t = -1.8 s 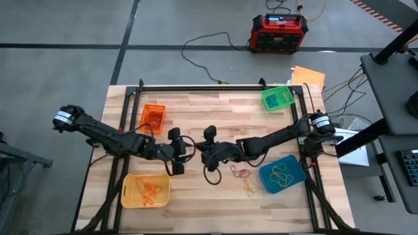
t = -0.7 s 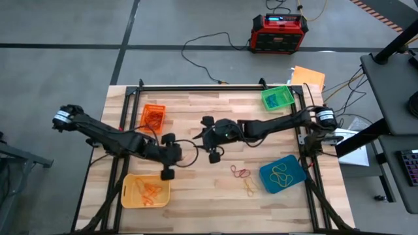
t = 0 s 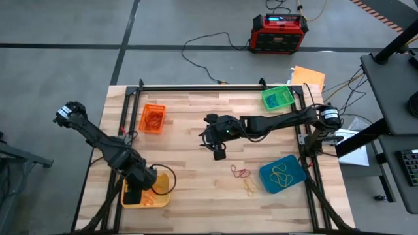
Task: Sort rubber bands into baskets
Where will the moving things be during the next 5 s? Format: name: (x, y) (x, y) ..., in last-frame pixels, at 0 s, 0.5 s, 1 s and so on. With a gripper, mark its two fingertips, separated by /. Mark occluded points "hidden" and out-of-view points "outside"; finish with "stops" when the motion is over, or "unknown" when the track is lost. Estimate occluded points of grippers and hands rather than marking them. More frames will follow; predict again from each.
robot's left gripper: (139, 190)/(139, 190) (134, 193)/(134, 193) (134, 190)/(134, 193) (147, 186)/(147, 191) (174, 165)/(172, 170) (187, 150)/(187, 154) (190, 147)/(189, 151) stops
robot's right gripper: (200, 144)/(199, 136) (201, 144)/(200, 136) (204, 144)/(203, 137) (217, 147)/(216, 140) (240, 163)/(242, 156) (249, 188)/(251, 180) (249, 191)/(252, 184) (243, 196)/(243, 190) (247, 192)/(245, 184) stops

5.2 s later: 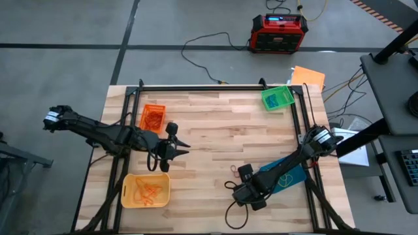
robot's left gripper: (190, 147)/(189, 151) (190, 147)/(189, 151) (190, 147)/(189, 151) (190, 147)/(189, 151) (190, 147)/(189, 151) (190, 147)/(189, 151) (190, 147)/(190, 151) (191, 147)/(190, 151) (205, 161)/(203, 165) (225, 161)/(224, 164) (234, 164)/(233, 168)
robot's right gripper: (249, 193)/(246, 184) (249, 192)/(246, 183) (245, 189)/(245, 188) (241, 186)/(241, 186) (263, 175)/(263, 175) (288, 171)/(288, 171) (294, 168)/(294, 168) (287, 169)/(290, 164) (260, 158)/(264, 150) (244, 153)/(246, 144) (241, 153)/(243, 144)

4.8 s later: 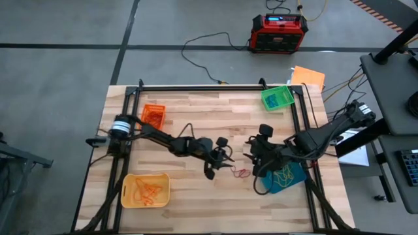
red rubber band: (240, 172) (240, 172) (240, 172) (241, 173) (242, 174) (231, 163) (216, 151) (199, 136) hidden hidden hidden
robot's left gripper: (234, 162)/(232, 166) (233, 166)/(230, 172) (235, 165)/(231, 175) (237, 166)/(233, 175) (234, 170)/(234, 171) (231, 164)/(231, 164) (213, 145)/(213, 145) (204, 132)/(204, 132) (169, 105)/(169, 105) (155, 100)/(155, 100) (153, 107)/(153, 107)
robot's right gripper: (244, 152)/(246, 143) (242, 153)/(244, 144) (240, 149)/(242, 140) (240, 149)/(242, 140) (240, 146)/(243, 137) (243, 140)/(247, 132) (244, 134)/(249, 126) stops

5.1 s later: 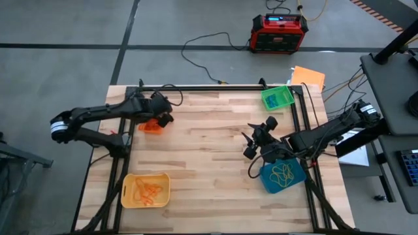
robot's left gripper: (154, 107)/(154, 107) (155, 113)/(155, 113) (152, 114)/(155, 117) (181, 127)/(184, 133) (178, 136)/(177, 144) (160, 126)/(160, 133) (160, 134)/(158, 141) (166, 138)/(164, 145) stops
robot's right gripper: (242, 132)/(247, 125) (242, 132)/(247, 124) (242, 132)/(247, 124) (235, 136)/(239, 127) (229, 136)/(228, 127) (253, 136)/(252, 126) (274, 138)/(273, 128) (269, 143)/(268, 133) (267, 144)/(265, 135) stops

